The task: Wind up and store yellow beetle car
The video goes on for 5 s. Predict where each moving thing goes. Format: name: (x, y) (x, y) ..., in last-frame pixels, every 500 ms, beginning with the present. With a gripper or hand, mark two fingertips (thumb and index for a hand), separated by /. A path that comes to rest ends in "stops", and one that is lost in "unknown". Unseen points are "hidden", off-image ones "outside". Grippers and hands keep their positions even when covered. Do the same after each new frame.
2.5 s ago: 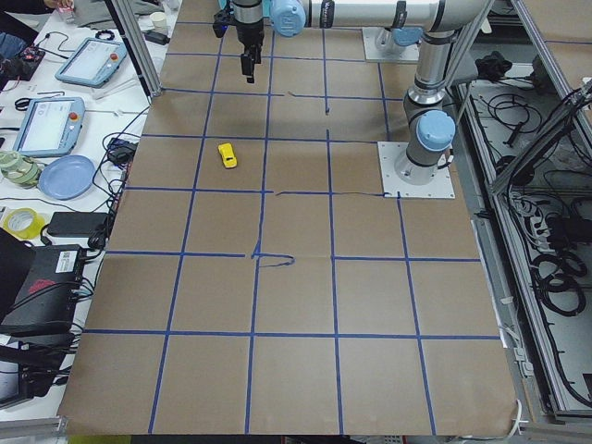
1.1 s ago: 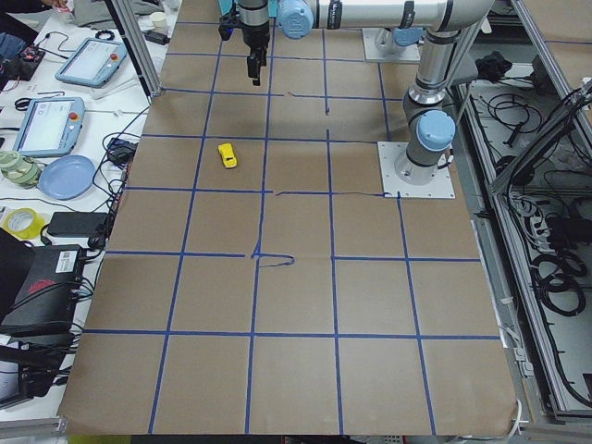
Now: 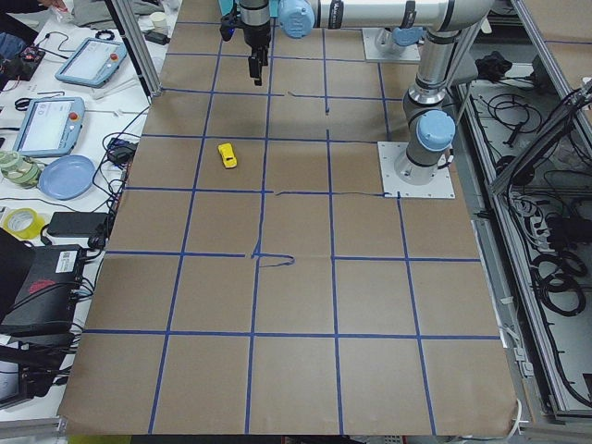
yellow beetle toy car: (228, 155) (228, 155) (228, 155) (228, 155) (228, 155) (228, 155) (228, 155) (226, 154) (224, 153) (223, 152) (223, 139)
person's hand: (62, 5)/(67, 11) (62, 4)/(66, 11) (59, 3)/(62, 8) (56, 1)/(58, 6) (54, 1)/(56, 6) (53, 1)/(54, 6) (54, 1)/(56, 6) (56, 2)/(57, 8) (58, 4)/(57, 11) stops
robot's left gripper: (259, 86)/(264, 68) (259, 86)/(263, 68) (257, 89)/(253, 71) (247, 101)/(232, 84) (248, 118)/(224, 108) (242, 130)/(217, 130) (238, 142)/(214, 146) (239, 147)/(217, 153) (240, 149)/(219, 155) (230, 151)/(219, 153) (225, 131)/(214, 132)

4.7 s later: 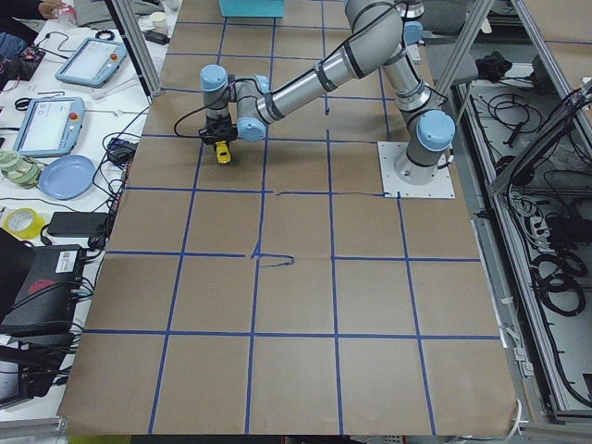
yellow beetle toy car: (222, 152) (224, 134) (225, 130) (225, 136) (226, 142) (224, 151) (222, 163) (221, 172) (221, 176) hidden hidden
robot's left gripper: (227, 147)/(216, 149) (227, 125)/(216, 126) (234, 123)/(223, 122) (235, 128)/(225, 126) (234, 136)/(224, 135) (231, 147)/(221, 146) (229, 159)/(218, 157) (229, 171)/(218, 169) (230, 172)/(215, 170) (225, 160)/(203, 155) (219, 138)/(198, 126)

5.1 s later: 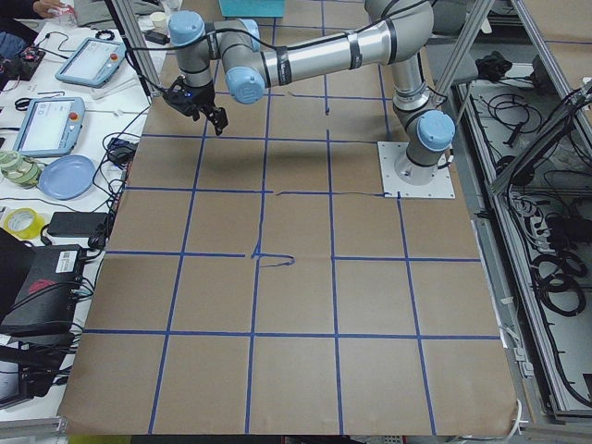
robot's left gripper: (219, 134)/(199, 121) (226, 108)/(211, 94) (232, 87)/(223, 72) (240, 72)/(241, 54) (247, 79)/(250, 61) stops
robot's right gripper: outside outside outside outside (261, 1)/outside (262, 9)/(244, 8) (269, 19)/(251, 20) (271, 22)/(254, 24) (270, 26)/(252, 28) (264, 27)/(256, 28) (257, 6)/(248, 5)

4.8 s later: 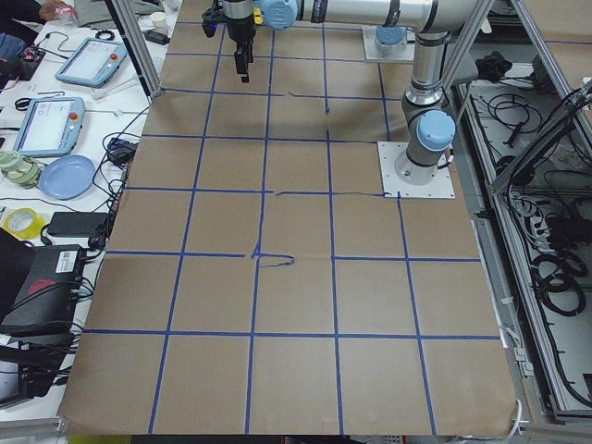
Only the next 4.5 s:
robot's right gripper: (261, 17)/(252, 18) outside outside outside outside outside outside outside (271, 5)/outside outside

